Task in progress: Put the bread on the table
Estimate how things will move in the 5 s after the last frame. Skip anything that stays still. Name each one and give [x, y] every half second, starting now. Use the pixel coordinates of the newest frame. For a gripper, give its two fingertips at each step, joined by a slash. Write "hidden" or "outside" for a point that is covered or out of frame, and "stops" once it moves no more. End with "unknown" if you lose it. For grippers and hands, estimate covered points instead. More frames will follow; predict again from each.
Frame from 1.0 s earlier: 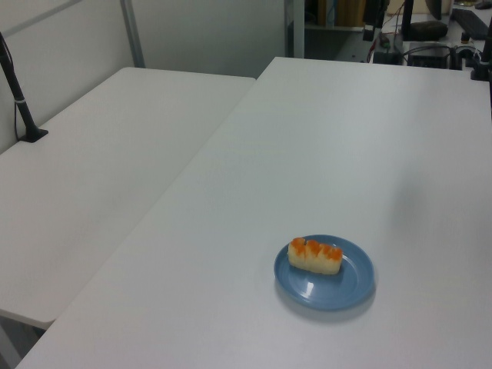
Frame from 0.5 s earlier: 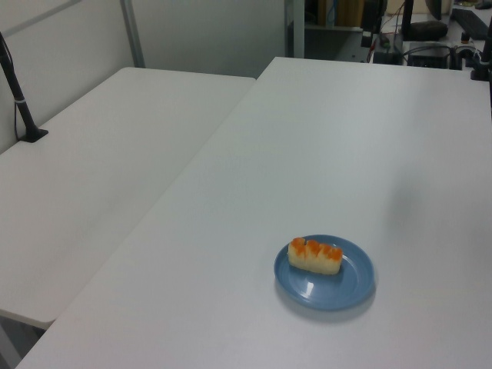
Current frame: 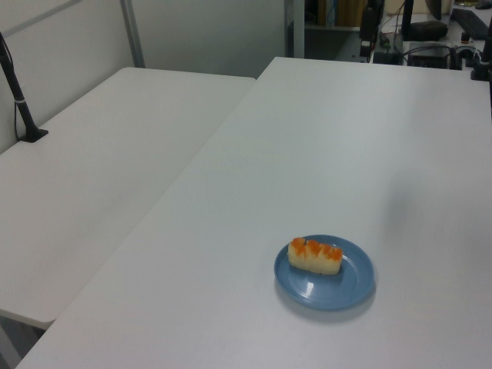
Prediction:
bread loaf: [315, 256] [315, 256] [315, 256] [315, 256] [314, 256] [311, 256] [296, 217] [285, 169] [282, 163] [280, 169] [279, 169]
gripper: [371, 45]/[364, 59] [361, 89]/[354, 105] [344, 161]/[333, 182] [329, 217]/[317, 243] [320, 238]/[307, 262] [316, 254]/[311, 264] [301, 218]/[296, 226] [283, 154]/[279, 160] [283, 158]/[280, 164] [284, 159]/[278, 170] [308, 107]/[294, 122]

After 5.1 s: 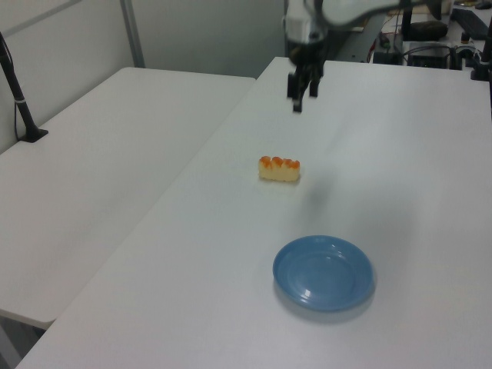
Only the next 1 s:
gripper: [313, 98]/[298, 113] [367, 36]/[351, 48] [372, 37]/[359, 50]

